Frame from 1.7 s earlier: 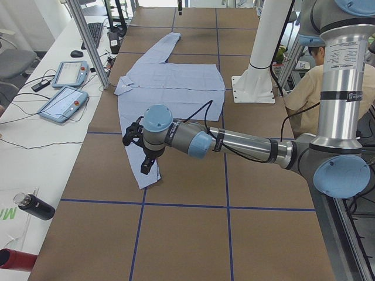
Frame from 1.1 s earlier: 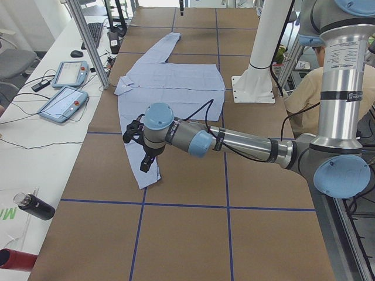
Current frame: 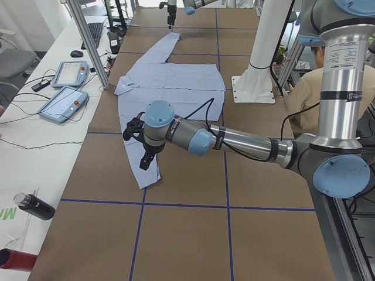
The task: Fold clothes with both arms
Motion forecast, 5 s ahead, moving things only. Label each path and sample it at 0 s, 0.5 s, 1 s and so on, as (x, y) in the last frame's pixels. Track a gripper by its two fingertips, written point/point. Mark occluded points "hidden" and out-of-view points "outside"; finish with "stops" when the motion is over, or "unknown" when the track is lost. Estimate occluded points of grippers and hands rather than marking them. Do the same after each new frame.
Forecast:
robot's right gripper: (171, 29)/(174, 26) (174, 35)/(178, 31) (176, 37)/(181, 34) (178, 37)/(182, 34) (180, 36)/(183, 34) (181, 35)/(181, 35) (176, 32)/(176, 32) (163, 39)/(163, 39) (158, 58)/(158, 58) (155, 76)/(155, 76) (159, 86)/(162, 80)

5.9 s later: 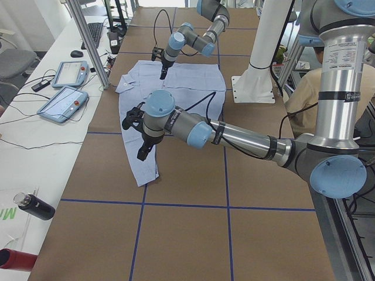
robot's left gripper: (143, 157)/(155, 140) (135, 158)/(146, 141) (118, 165)/(130, 149) (125, 178)/(134, 161) (138, 181)/(143, 166) (142, 185)/(146, 173) (142, 187)/(146, 175) (143, 186)/(145, 178) (144, 181)/(144, 180) (143, 152)/(143, 152) (147, 105)/(147, 105)
robot's right gripper: (162, 79)/(164, 68) (161, 63)/(163, 53) (162, 42)/(163, 33) (165, 27)/(166, 20) (170, 21)/(172, 15) (171, 21)/(173, 16) (171, 21)/(173, 16) (172, 21)/(174, 16) (171, 20)/(173, 15) (171, 17)/(173, 12) (172, 16)/(174, 11)

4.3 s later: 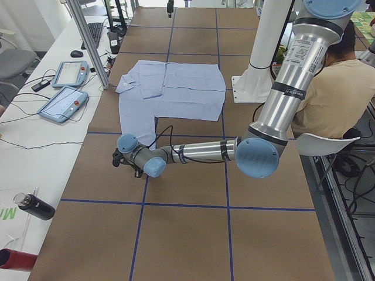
light blue shirt: (164, 100) (166, 97) (169, 94) (171, 91) stops
robot's left gripper: (144, 171)/(144, 171) (141, 127)/(141, 127) (156, 85)/(155, 85) (164, 64)/(164, 64) (163, 57)/(163, 56) (164, 57)/(161, 53) (167, 58)/(162, 47) (172, 70)/(168, 57) (168, 80)/(166, 67) stops
robot's right gripper: (171, 18)/(173, 13) (172, 17)/(174, 12) (173, 16)/(175, 11) (175, 16)/(177, 11) (175, 16)/(177, 11) (175, 18)/(178, 14) (176, 32)/(180, 28) (189, 54)/(196, 52) (207, 64)/(214, 61) (212, 65)/(219, 62) (214, 66)/(219, 63)

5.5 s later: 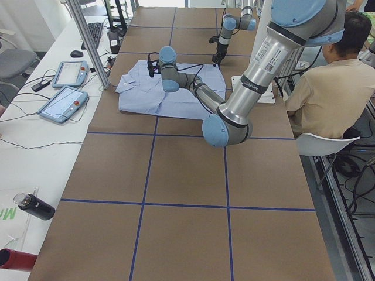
light blue shirt: (171, 90) (171, 90) (171, 89) (172, 89) (172, 89) (172, 89) (172, 89) (172, 89) (174, 87) (176, 84) (172, 85)
robot's left gripper: (168, 83)/(165, 70) (168, 84)/(165, 71) (183, 93)/(181, 79) (207, 109)/(203, 96) (215, 118)/(212, 108) (216, 123)/(213, 113) (217, 122)/(214, 114) (215, 119)/(215, 118) (218, 109)/(218, 109) (228, 93)/(228, 92) (210, 86)/(210, 86)
robot's right gripper: (214, 67)/(219, 64) (217, 65)/(217, 65) (217, 60)/(217, 60) (216, 59)/(216, 59) (216, 59)/(216, 59) (216, 59)/(216, 59) (216, 59)/(216, 59) (216, 59)/(216, 59) (217, 57)/(217, 57) (219, 47)/(219, 47) (205, 45)/(205, 45)

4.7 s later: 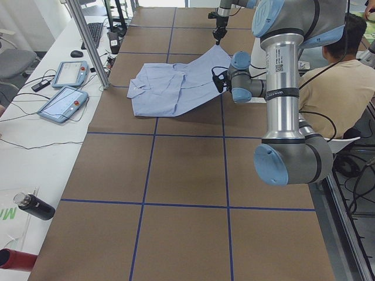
light blue shirt: (177, 84) (170, 86) (163, 88) (159, 88) (158, 90) stops
robot's left gripper: (227, 89)/(227, 89) (198, 87)/(198, 87) (168, 95)/(168, 94) (151, 99)/(151, 99) (140, 106)/(140, 106) (130, 112)/(130, 111) (127, 118)/(125, 112) (126, 114)/(124, 107) (129, 114)/(126, 107) stops
robot's right gripper: (217, 45)/(217, 45) (197, 45)/(197, 45) (176, 43)/(176, 43) (161, 47)/(162, 47) (154, 55)/(154, 55) (150, 61)/(150, 61) (146, 62)/(150, 60) (153, 58)/(158, 57) (171, 61)/(178, 60) (180, 67)/(186, 65) (182, 68)/(187, 67)

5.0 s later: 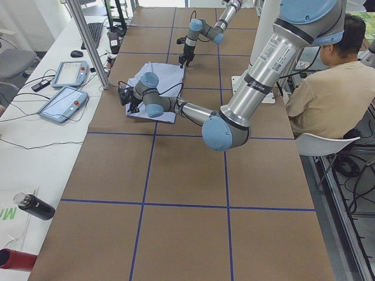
light blue shirt: (157, 93) (159, 91) (162, 89) (177, 82) (186, 80) (195, 77) stops
robot's left gripper: (129, 111)/(127, 104) (129, 112)/(127, 105) (130, 109)/(127, 102) (134, 96)/(133, 89) (143, 90)/(141, 82) (164, 97)/(161, 89) (187, 104)/(183, 97) (192, 107)/(188, 101) (190, 107)/(187, 101) (190, 104)/(188, 100) (192, 107)/(189, 102)
robot's right gripper: (182, 68)/(187, 67) (185, 67)/(185, 67) (190, 63)/(190, 63) (215, 61)/(215, 61) (232, 58)/(232, 57) (214, 51)/(220, 50) (184, 51)/(192, 50) (181, 51)/(189, 50) stops

